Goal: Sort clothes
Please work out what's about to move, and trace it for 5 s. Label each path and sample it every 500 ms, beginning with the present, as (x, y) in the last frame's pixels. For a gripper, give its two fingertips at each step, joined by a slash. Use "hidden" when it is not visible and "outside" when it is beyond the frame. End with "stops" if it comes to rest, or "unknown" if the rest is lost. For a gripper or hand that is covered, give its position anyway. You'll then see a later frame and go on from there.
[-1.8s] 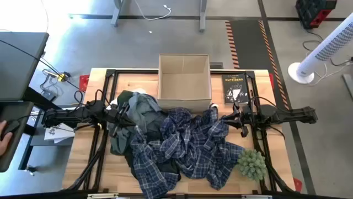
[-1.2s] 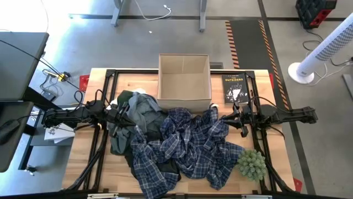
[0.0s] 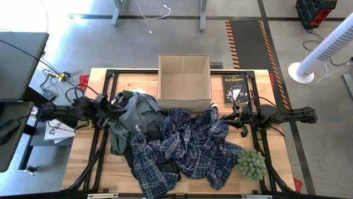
blue plaid garment with white tag: (207, 143) (207, 143) (207, 143) (201, 123) (194, 103) (183, 77) (179, 78) (183, 93) (182, 91) (182, 89) (182, 82)
robot's left gripper: (129, 112)/(129, 112) (168, 120)/(168, 121) (197, 128)/(196, 135) (199, 138)/(198, 142) (206, 120)/(206, 120) (157, 12)/(157, 13) (192, 55)/(192, 55) (178, 59)/(180, 65) (174, 107)/(171, 113) (191, 103)/(189, 107) (182, 66)/(182, 67)

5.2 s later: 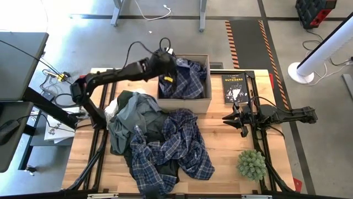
blue plaid garment with white tag: (183, 79) (181, 79) (181, 81) (181, 82) (182, 82) (185, 84) (189, 87) (185, 84) (181, 83) stops
beige storage box: (184, 83) (184, 83) (184, 83) (184, 83) (184, 83) (187, 85) (191, 88) (187, 84) (184, 83) stops
robot's left gripper: (174, 64)/(174, 64) (171, 70)/(172, 72) (183, 78)/(183, 78) (184, 80)/(184, 80) (173, 65)/(173, 65) (175, 75)/(175, 75) (188, 68)/(188, 68) (180, 76)/(180, 76) (174, 67)/(174, 67) (179, 65)/(179, 65) (175, 115)/(175, 115)

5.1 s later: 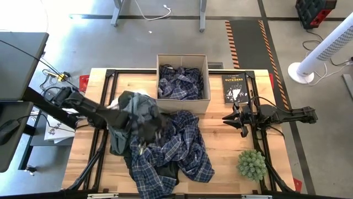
blue plaid garment: (170, 155) (171, 155) (172, 154) (170, 151) (170, 151) (168, 153) (169, 153) (190, 108) (202, 69) (189, 84) (190, 85)
robot's left gripper: (172, 122)/(172, 122) (172, 142)/(172, 147) (179, 138)/(179, 138) (179, 124)/(179, 124) (179, 127)/(179, 127) (178, 133)/(178, 134) (157, 118)/(158, 125) (143, 112)/(145, 118) (143, 112)/(145, 118) (145, 115)/(147, 120) (146, 116)/(148, 122)
robot's right gripper: (224, 122)/(223, 119) (224, 122)/(223, 119) (224, 120)/(223, 118) (226, 117)/(224, 115) (192, 137)/(191, 129) (183, 146)/(182, 138) (184, 139)/(184, 138) (207, 77)/(208, 77) (222, 15)/(222, 15) (180, 68)/(181, 67) (186, 68)/(189, 63)

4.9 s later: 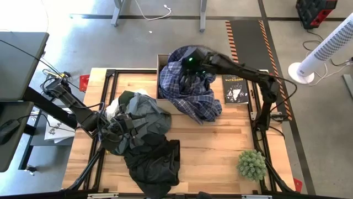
blue plaid garment: (190, 85) (189, 85) (189, 85) (189, 85) (189, 85) (189, 85) (188, 86) (188, 90) (189, 92) stops
robot's right gripper: (183, 71)/(186, 66) (216, 63)/(221, 58) (210, 73)/(215, 71) (204, 58)/(207, 56) (210, 78)/(214, 78) (202, 67)/(204, 66) (192, 67)/(196, 64) (175, 94)/(178, 90) (185, 88)/(188, 83) (178, 71)/(182, 67) (189, 87)/(193, 84)

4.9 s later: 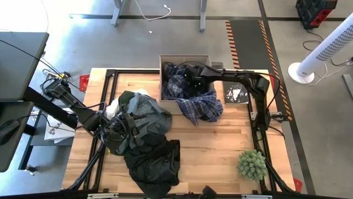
blue plaid garment: (191, 93) (191, 92) (191, 92) (189, 94) (189, 94) (189, 95) (188, 95) (187, 92) (185, 88) (188, 88) (189, 88)
robot's right gripper: (190, 90)/(193, 87) (193, 77)/(196, 71) (225, 100)/(230, 97) (201, 123)/(203, 120) (192, 94)/(195, 89) (214, 107)/(217, 101) (205, 118)/(209, 116) (189, 106)/(192, 101) (181, 73)/(185, 69) (192, 89)/(196, 85) (196, 81)/(200, 76)

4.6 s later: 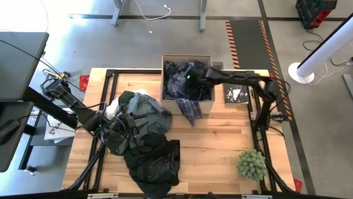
blue plaid garment: (189, 88) (189, 88) (189, 87) (181, 85) (180, 81) (181, 82) (181, 83) (185, 85) (189, 87) stops
robot's right gripper: (192, 85)/(195, 81) (197, 92)/(200, 86) (190, 116)/(194, 113) (170, 104)/(174, 99) (181, 80)/(186, 76) (191, 84)/(195, 81) (188, 66)/(193, 63) (179, 93)/(183, 89) (188, 83)/(192, 79) (183, 74)/(187, 70) (175, 81)/(180, 78)

